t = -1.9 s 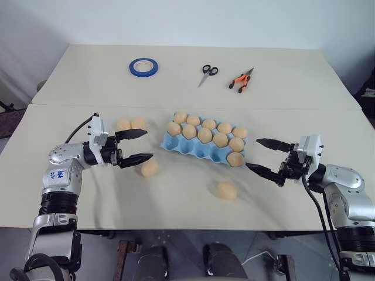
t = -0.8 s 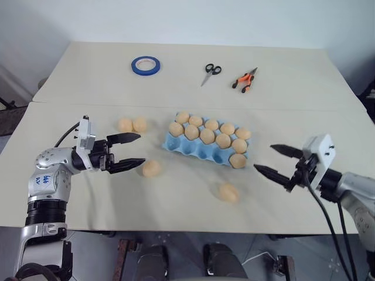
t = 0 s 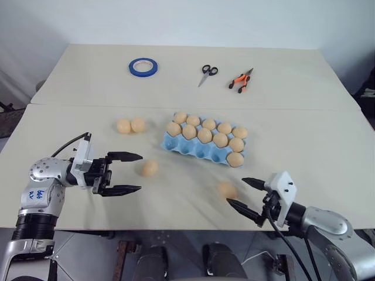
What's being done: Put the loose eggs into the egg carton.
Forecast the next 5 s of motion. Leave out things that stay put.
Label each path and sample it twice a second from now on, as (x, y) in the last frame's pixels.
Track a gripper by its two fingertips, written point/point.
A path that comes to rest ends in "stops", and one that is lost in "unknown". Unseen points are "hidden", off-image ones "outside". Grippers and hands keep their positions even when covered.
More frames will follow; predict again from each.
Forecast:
brown egg: (227, 191) (230, 188) (233, 162) (226, 158) (219, 153) stops
brown egg: (150, 169) (150, 169) (150, 169) (150, 169) (150, 169) (150, 169) (151, 169) (152, 169) (160, 164) (180, 153) (201, 142)
left gripper: (144, 157)/(142, 187) (144, 157)/(142, 188) (146, 157)/(144, 188) (145, 150)/(145, 181) (144, 144)/(145, 174) (125, 127)/(139, 150) (122, 158)/(145, 175) (135, 160)/(158, 174) (152, 155)/(173, 167) (174, 145)/(191, 155) (196, 136)/(209, 142)
right gripper: (241, 179)/(226, 198) (233, 181)/(222, 195) (240, 159)/(225, 170) (231, 150)/(217, 165) (223, 142)/(209, 160) (233, 136)/(223, 161) (244, 139)/(240, 167) (244, 141)/(241, 169) (243, 140)/(240, 168) (245, 141)/(240, 168) (247, 141)/(241, 168)

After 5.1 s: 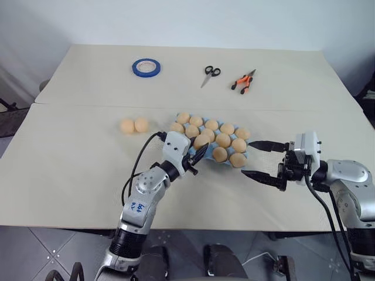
brown egg: (202, 142) (204, 146) stops
brown egg: (127, 126) (129, 125) (130, 125) (129, 125) (129, 125) (129, 125) (129, 125) (128, 126) (142, 107) (182, 124) (187, 135)
brown egg: (141, 125) (143, 124) hidden (144, 124) (144, 124) (144, 124) (147, 124) (151, 123) (154, 122) hidden hidden
left gripper: (196, 136)/(209, 143) (193, 129)/(212, 142) (158, 119)/(180, 131) (112, 118)/(137, 127) (110, 124)/(134, 131) (114, 124)/(137, 131) (119, 120)/(141, 126) (122, 119)/(138, 124) (138, 100)/(154, 108) (179, 115)/(192, 128) (170, 108)/(187, 122)
right gripper: (248, 143)/(241, 171) (250, 150)/(241, 176) (250, 153)/(238, 177) (255, 173)/(243, 198) (257, 170)/(244, 195) (256, 165)/(243, 189) (253, 161)/(240, 184) (251, 157)/(237, 181) (250, 155)/(236, 178) (251, 155)/(235, 178) (253, 159)/(237, 181)

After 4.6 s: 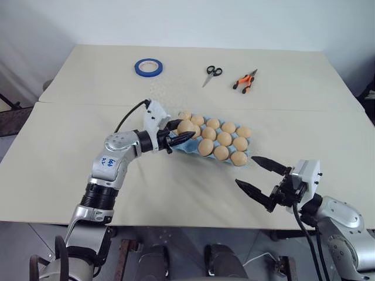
brown egg: (186, 128) (188, 136) (190, 144) (188, 144) stops
brown egg: hidden hidden hidden (140, 126) (138, 126) (139, 125) (139, 125) (146, 127) (169, 130) (170, 140) (170, 140)
left gripper: (182, 120)/(196, 132) (167, 105)/(184, 120) (151, 91)/(173, 107) (107, 123)/(133, 133) (91, 150)/(118, 157) (118, 118)/(142, 127) (133, 114)/(152, 122) (143, 120)/(157, 126) (166, 117)/(179, 130) (164, 113)/(176, 131) (139, 122)/(147, 142)
right gripper: (251, 157)/(235, 179) (253, 160)/(238, 182) (256, 163)/(241, 185) (257, 166)/(243, 187) (257, 166)/(244, 188) (252, 161)/(239, 182) (252, 160)/(239, 182) (253, 163)/(240, 184) (255, 161)/(241, 182) (259, 155)/(243, 176) (267, 139)/(253, 163)

